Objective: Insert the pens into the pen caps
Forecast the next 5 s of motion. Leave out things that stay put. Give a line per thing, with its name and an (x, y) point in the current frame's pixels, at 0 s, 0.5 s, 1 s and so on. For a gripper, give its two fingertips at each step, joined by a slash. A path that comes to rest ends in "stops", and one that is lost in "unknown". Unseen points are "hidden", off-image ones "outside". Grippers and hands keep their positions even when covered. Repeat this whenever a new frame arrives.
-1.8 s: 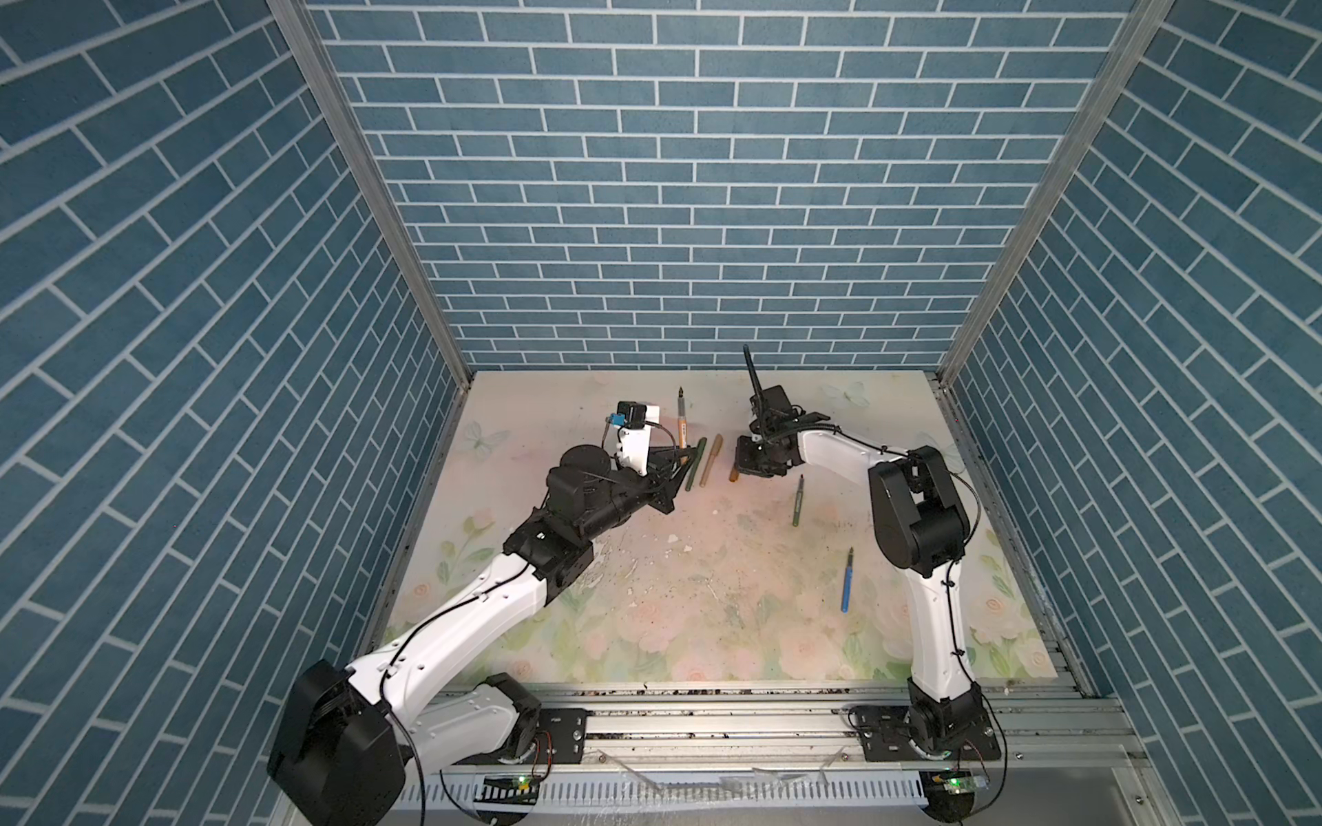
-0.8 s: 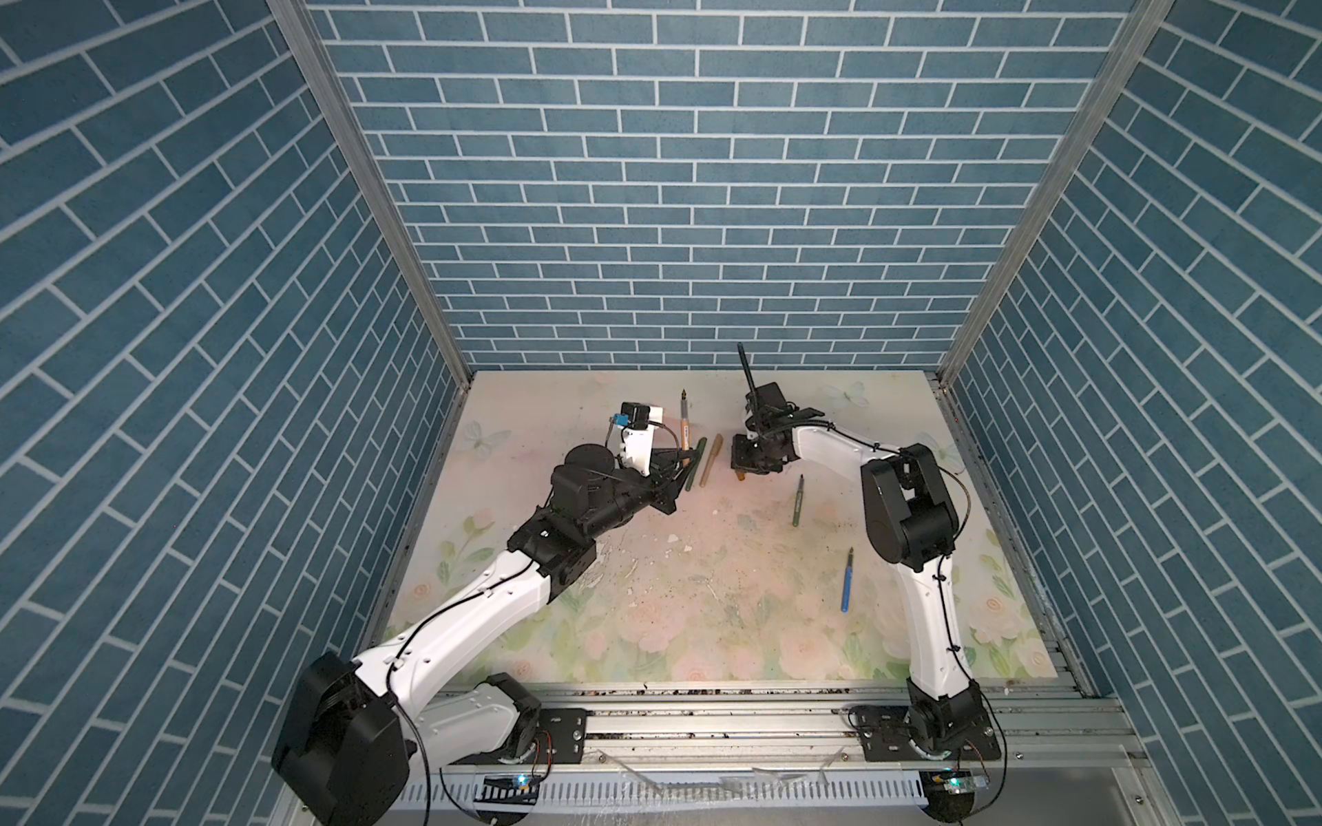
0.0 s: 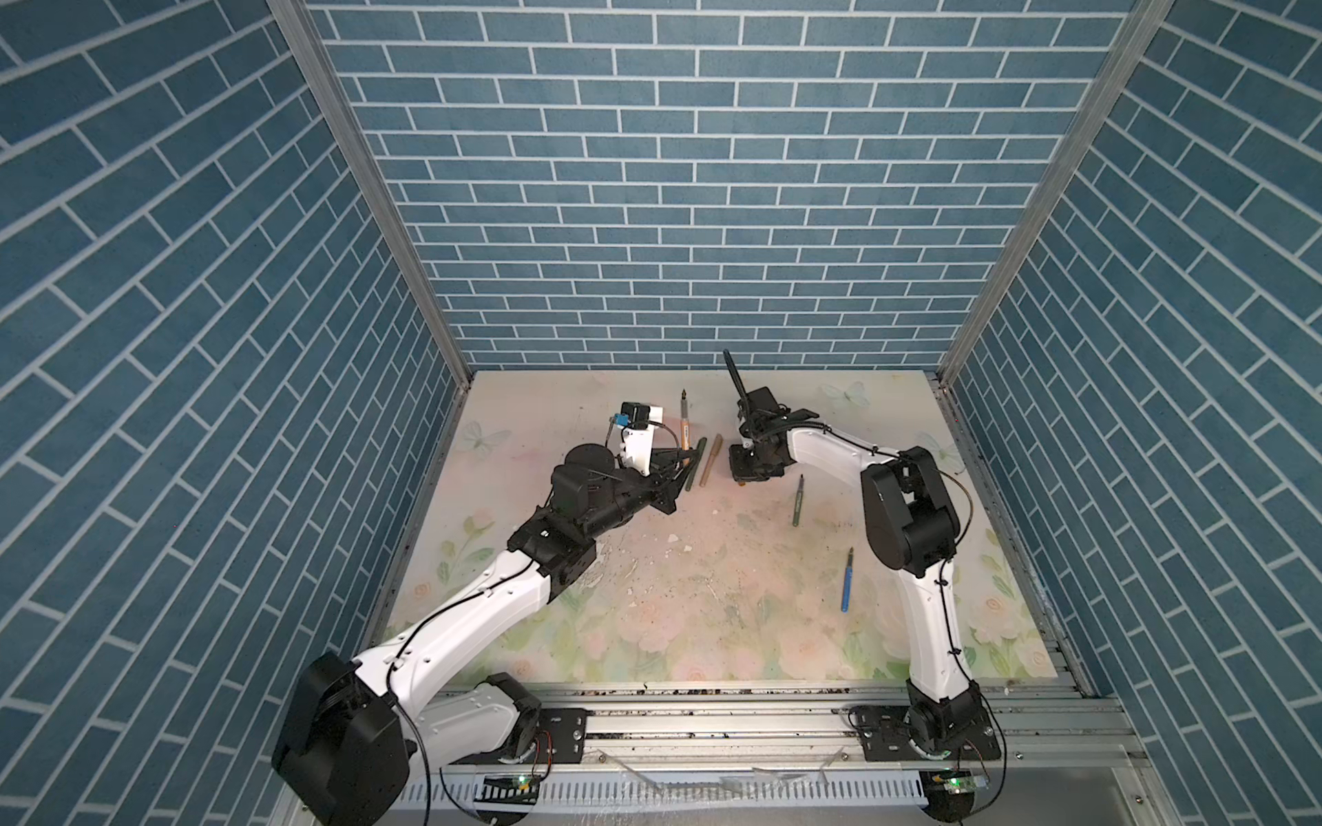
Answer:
orange pen: (684, 425) (692, 427) (704, 434) (708, 436) (711, 438) (711, 438) (711, 438) (710, 438) (708, 437) (704, 433) (701, 428)
orange pen cap: (740, 471) (768, 434) (766, 386) (740, 365) (723, 370) (716, 380) (715, 389) (714, 396) (712, 401) stops
robot's left gripper: (695, 452)/(699, 454) (702, 454)/(706, 456) (713, 461)/(717, 464) (717, 465)/(721, 468) (719, 467)/(722, 469) (719, 467)/(722, 469) (717, 468)/(721, 470) (714, 467)/(718, 470) (714, 468)/(718, 471) (707, 462)/(711, 465) (707, 456)/(711, 458)
robot's right gripper: (735, 475)/(740, 475) (763, 442)/(767, 442) (761, 394)/(765, 393) (729, 370)/(732, 369) (717, 378)/(720, 376) (712, 386)/(715, 385) (710, 399)/(713, 398) (710, 406)/(712, 405) (708, 412)/(711, 411) (694, 441)/(698, 438) (705, 435)/(718, 427)

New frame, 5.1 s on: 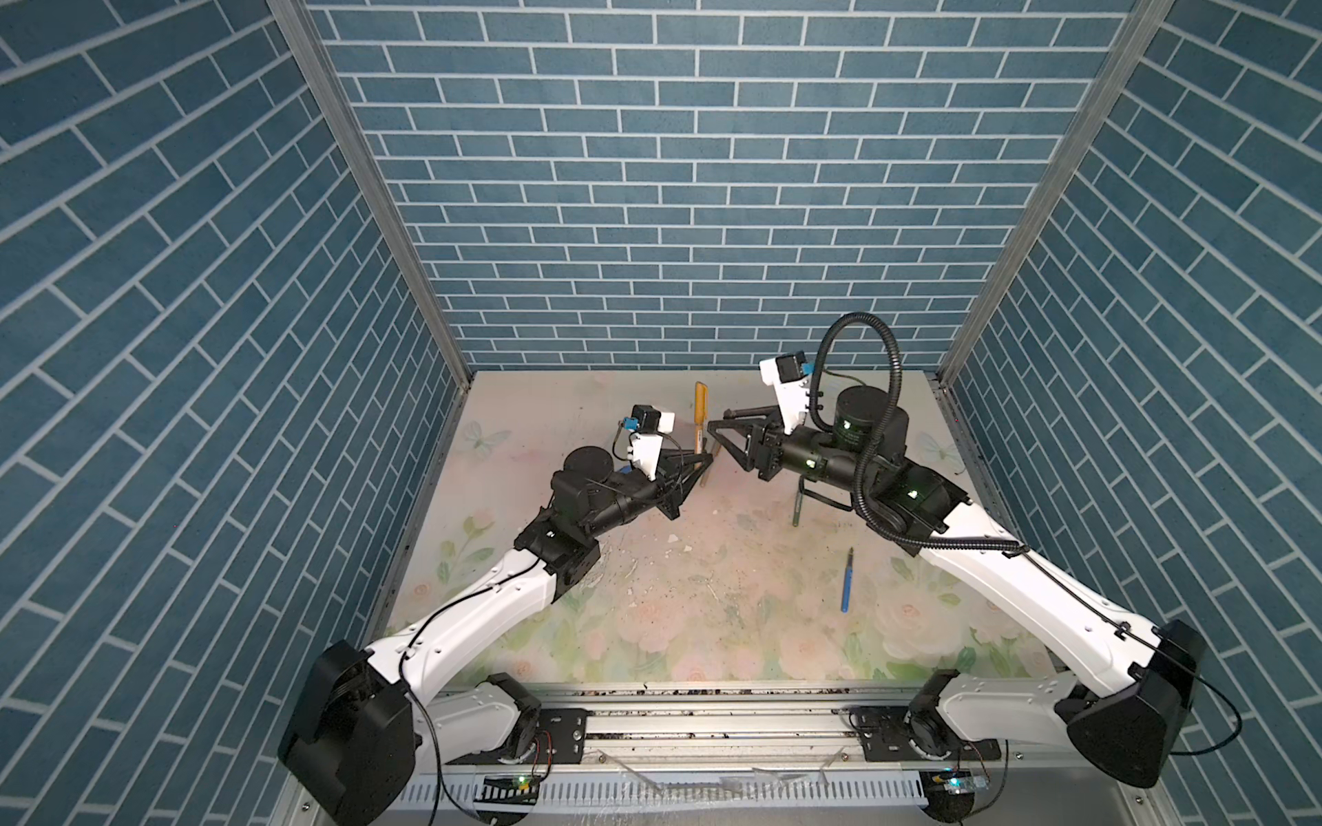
orange pen: (700, 427) (700, 430) (702, 432) (702, 434) (701, 451) (696, 460) (691, 469) (683, 447) (678, 417) stops
orange pen cap: (700, 401) (700, 405) (702, 409) (704, 413) (703, 431) (699, 441) (695, 450) (686, 426) (678, 391) stops
robot's left gripper: (707, 455)/(711, 457) (709, 458)/(713, 460) (710, 460)/(714, 463) (711, 461)/(715, 463) (707, 478)/(710, 481) (697, 486)/(701, 489) (692, 491)/(696, 494) (689, 499)/(693, 502) (688, 438)/(692, 441) stops
robot's right gripper: (710, 424)/(725, 416) (700, 380)/(712, 374) (696, 385)/(706, 379) (696, 389)/(700, 387) (698, 412)/(701, 409) (692, 424)/(695, 422) (689, 431)/(692, 429) (688, 440)/(692, 438) (687, 436)/(706, 424) (694, 426)/(712, 412) (677, 433)/(690, 423)

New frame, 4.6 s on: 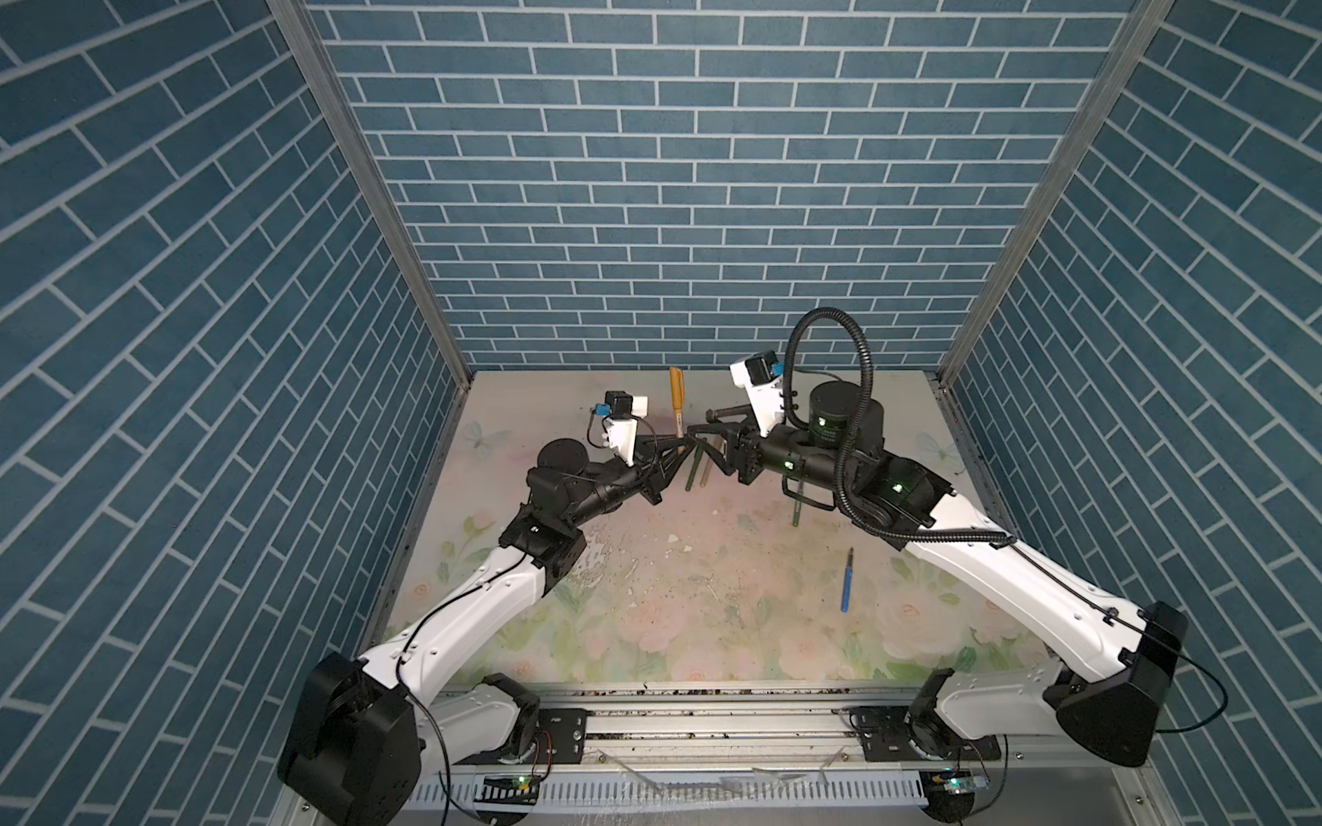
orange pen: (678, 413) (678, 410) (679, 406) (721, 372) (744, 432) (740, 468) (725, 465) stops
orange pen cap: (678, 386) (678, 382) (679, 378) (727, 339) (748, 406) (744, 444) (727, 446) stops
robot's left gripper: (691, 439)/(695, 441) (693, 440)/(696, 442) (681, 431)/(702, 444) (646, 423)/(688, 435) (621, 425)/(668, 429) (621, 429)/(668, 432) (622, 429)/(668, 432) (613, 434)/(660, 432) (580, 439)/(601, 431) (564, 448)/(583, 437) (569, 460)/(585, 450)
robot's right gripper: (689, 430)/(705, 417) (673, 426)/(685, 418) (672, 417)/(675, 415) (718, 366)/(721, 365) (742, 436)/(745, 437) (736, 460)/(739, 462) (734, 463)/(743, 467) (755, 447)/(764, 450) (784, 487)/(794, 488) (810, 496)/(822, 497) (814, 488)/(825, 488)

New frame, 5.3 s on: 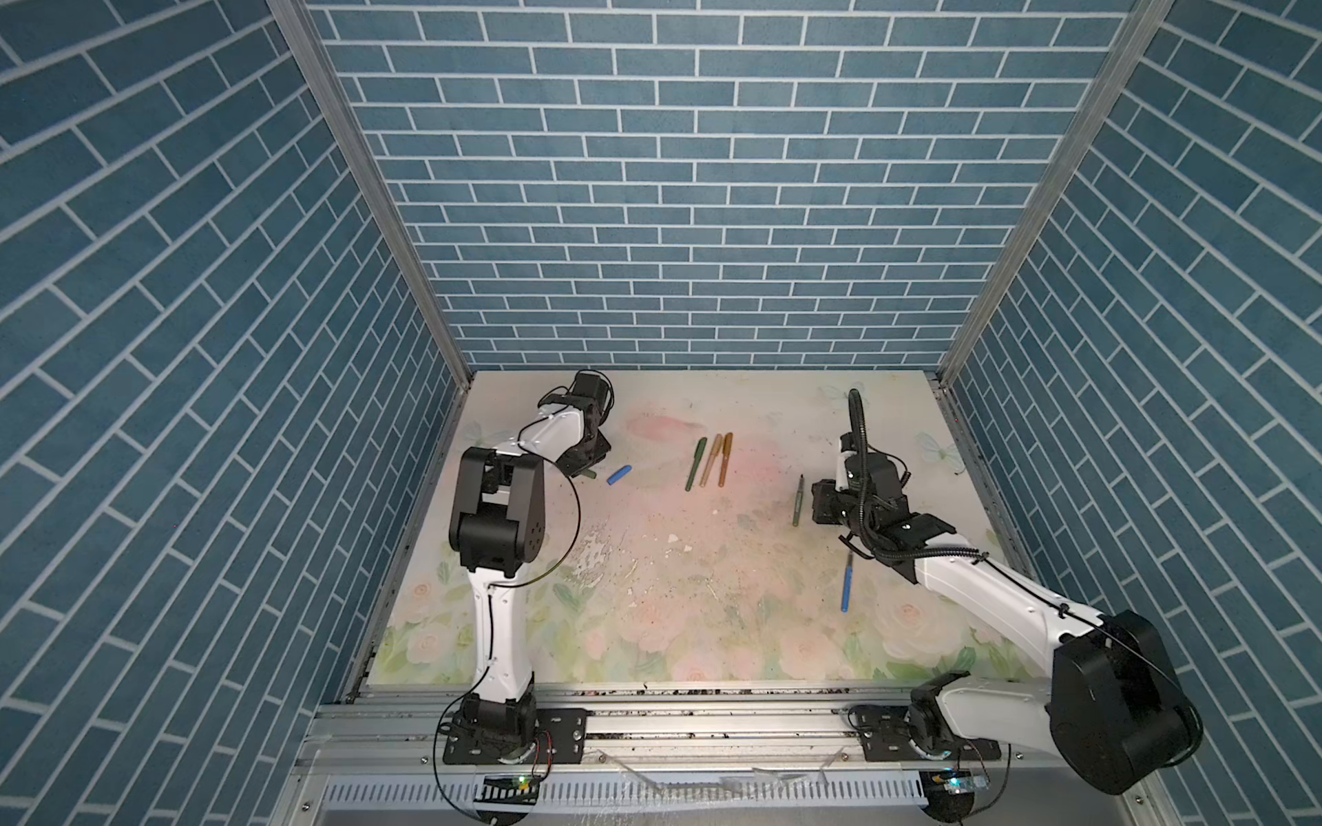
green pen cap: (585, 473) (585, 473) (585, 473) (593, 476) hidden hidden hidden hidden (729, 529) stops
robot's left gripper: (573, 469)/(586, 461) (582, 470)/(588, 467) (581, 473)/(589, 469) (579, 480)/(584, 478) (682, 496)/(688, 496) (727, 529)/(733, 531) (724, 526)/(749, 534) (722, 497)/(752, 507) (630, 440)/(671, 440) (645, 440)/(682, 438) (651, 440)/(686, 438)

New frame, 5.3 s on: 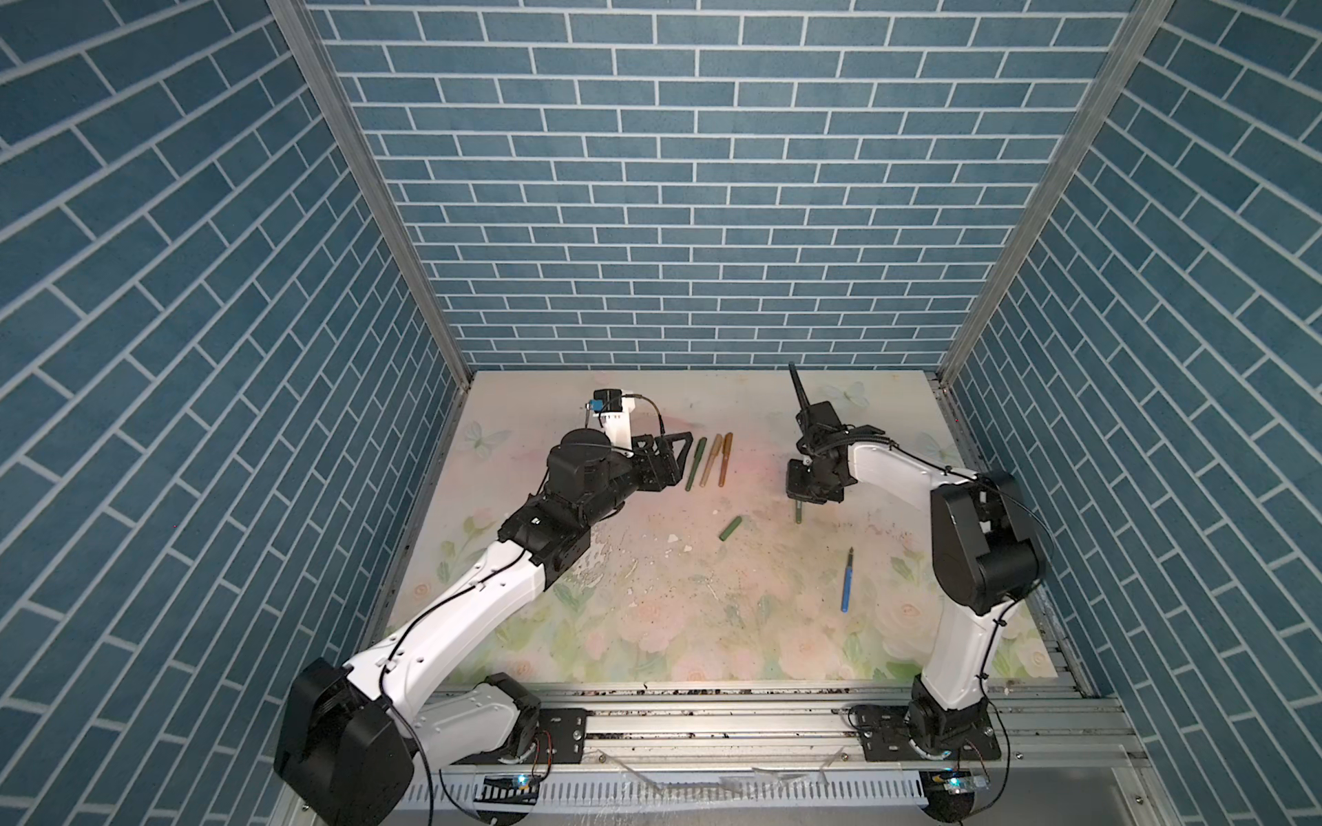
light green pen: (797, 496) (764, 436) (748, 437) (739, 440) (735, 440) (733, 440) (699, 425) (661, 409) stops
robot's left gripper: (654, 438)/(691, 437) (708, 464)/(731, 467) (730, 458)/(744, 466) (735, 462)/(745, 468) (738, 465)/(743, 467) (738, 466)/(741, 467) (682, 440)/(687, 442) (665, 435)/(671, 436) stops
robot's right gripper: (794, 495)/(799, 496) (762, 435)/(766, 436) (741, 444)/(744, 444) (735, 446)/(738, 446) (730, 446)/(733, 446) (728, 447)/(732, 446) (761, 459)/(771, 460) (741, 520)/(758, 525) (724, 516)/(744, 522) stops

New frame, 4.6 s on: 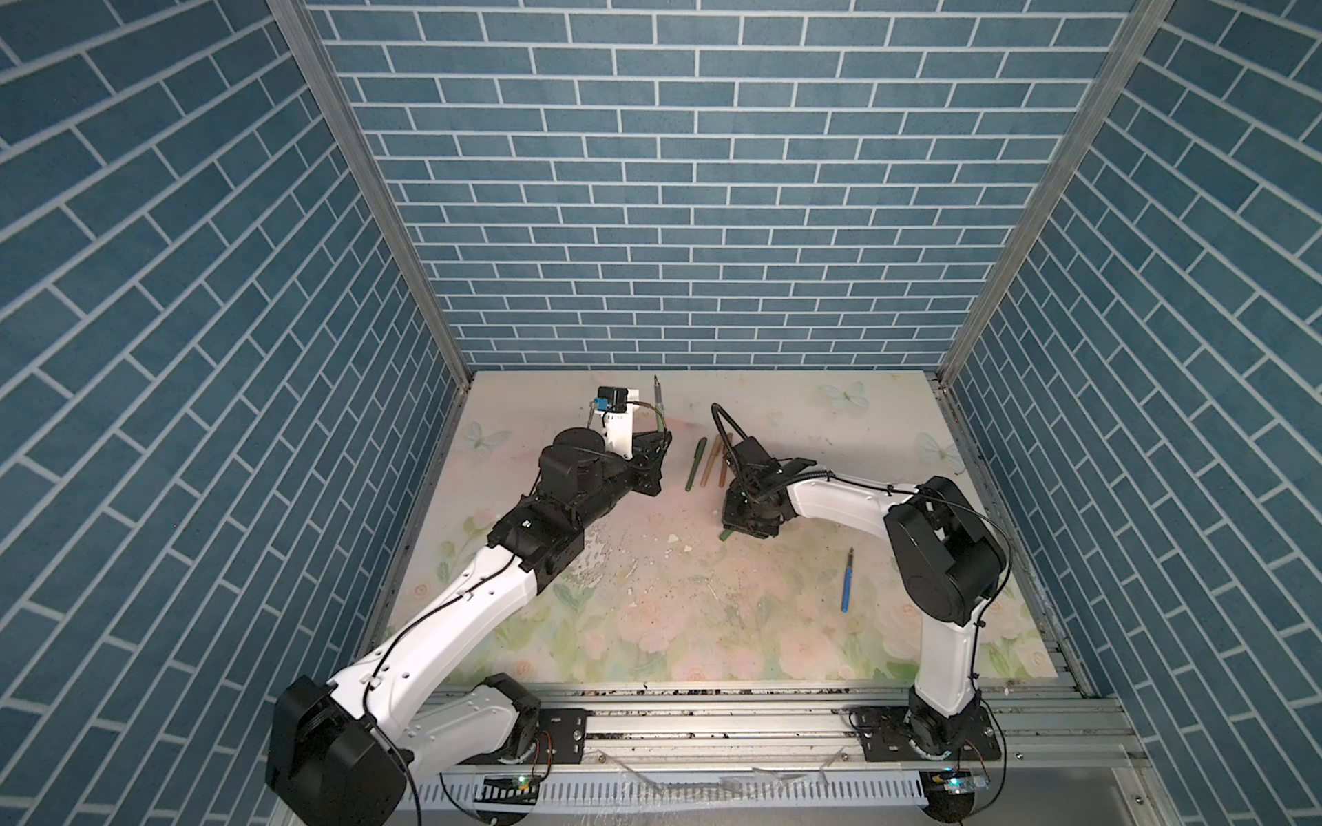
green pen cap: (729, 529) (732, 530) (737, 529) (755, 495) (772, 426) (764, 395) (755, 403) (754, 409) (753, 413) (750, 427) (745, 436)
light green pen: (659, 409) (659, 409) (662, 410) (684, 419) (720, 441) (738, 457) stops
robot's left gripper: (665, 434)/(671, 436) (666, 435)/(671, 436) (666, 435)/(671, 436) (687, 441)/(692, 443) (724, 469)/(728, 472) (738, 483)/(741, 487) stops
robot's right gripper: (725, 523)/(742, 528) (726, 523)/(736, 525) (728, 524)/(734, 525) (743, 485)/(747, 485) (781, 400)/(786, 399) (760, 381)/(764, 380) (758, 387)/(762, 386) (756, 393)/(760, 392) (753, 397)/(757, 396) (752, 411)/(756, 410) (745, 424)/(749, 423)

